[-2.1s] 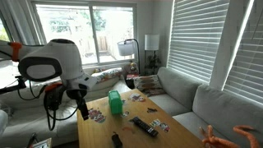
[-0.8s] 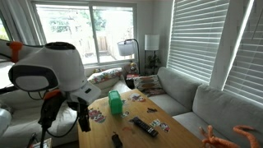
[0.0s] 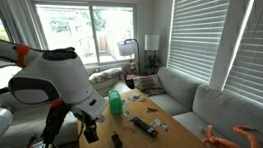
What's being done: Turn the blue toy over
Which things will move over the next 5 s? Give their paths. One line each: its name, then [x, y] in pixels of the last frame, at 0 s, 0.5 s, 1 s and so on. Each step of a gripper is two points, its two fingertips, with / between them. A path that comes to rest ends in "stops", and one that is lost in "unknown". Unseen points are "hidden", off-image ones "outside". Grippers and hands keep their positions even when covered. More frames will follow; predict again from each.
gripper: [96, 140]/[96, 121] [95, 145]/[101, 123] outside/[104, 130] outside/[113, 133] outside/[120, 134] outside/[119, 136] outside/[115, 136] outside/[116, 142] outside/[122, 144] outside/[126, 143] outside/[128, 141]

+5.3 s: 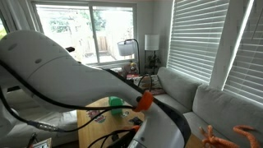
blue toy car with black underside: [117, 141] [117, 141] [117, 141] [117, 141] hidden [128, 143] hidden [144, 143] [148, 143] stops
gripper: outside/[129, 141] outside/[127, 141] outside/[125, 143] outside/[122, 145] outside/[124, 146] outside/[134, 146] outside/[143, 144] outside/[151, 145] outside/[153, 142] outside/[153, 142] [152, 145]/[155, 139]

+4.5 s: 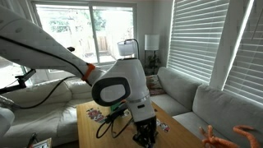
blue toy car with black underside: [148, 143] [149, 142] [150, 141] [150, 140] [150, 140] [149, 139] [148, 137] [144, 134] [140, 131] [137, 130] [137, 130]
gripper: outside/[154, 143] [152, 144]/[155, 138] [150, 137]/[153, 132] [149, 136]/[152, 131] [149, 136]/[152, 131] [148, 132]/[151, 129] [147, 132]/[150, 128] [145, 134]/[149, 129] [137, 140]/[147, 128] [139, 141]/[150, 127] [146, 137]/[154, 120]

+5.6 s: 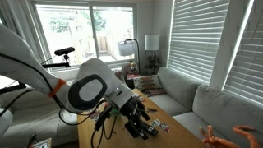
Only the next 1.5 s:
gripper: [147, 137]/[149, 119] [148, 133]/[147, 116] [147, 129]/[144, 113] [146, 128]/[143, 112]

